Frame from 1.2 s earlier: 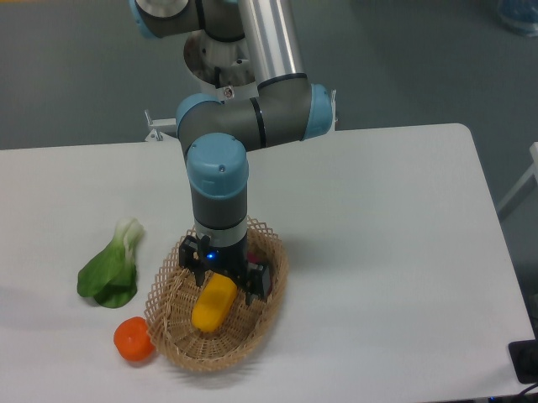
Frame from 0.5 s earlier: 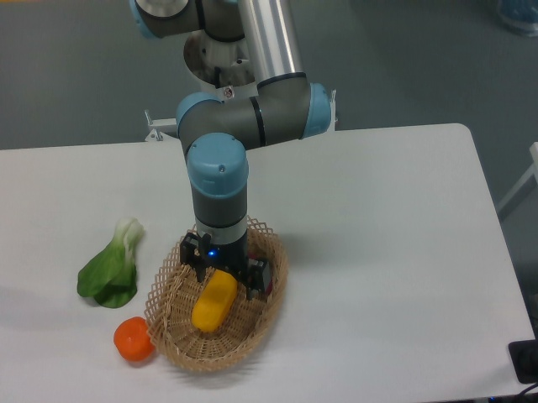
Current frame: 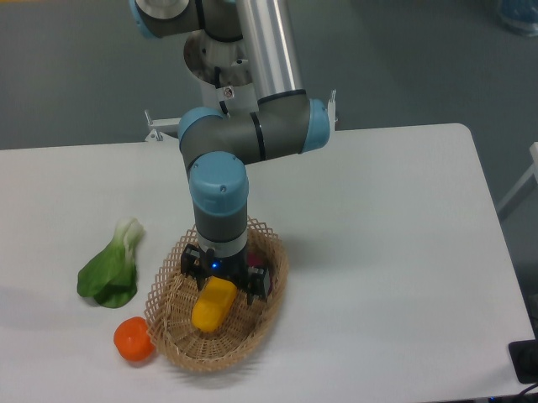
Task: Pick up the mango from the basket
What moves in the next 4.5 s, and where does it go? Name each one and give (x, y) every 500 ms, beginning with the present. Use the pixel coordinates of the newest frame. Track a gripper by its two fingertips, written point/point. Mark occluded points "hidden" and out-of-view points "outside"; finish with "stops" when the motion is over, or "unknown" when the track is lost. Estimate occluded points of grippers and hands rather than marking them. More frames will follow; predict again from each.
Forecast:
yellow mango: (214, 301) (214, 301) (214, 301) (213, 303) (215, 307) (262, 301) (360, 264) (411, 233) (413, 222) (414, 220)
gripper: (250, 302)/(204, 289) (243, 305)/(200, 288) (236, 307)/(194, 290) (223, 305)/(206, 298) (222, 307)/(207, 301) (275, 302)/(258, 296) (395, 256)/(376, 250) (427, 223)/(408, 217) stops

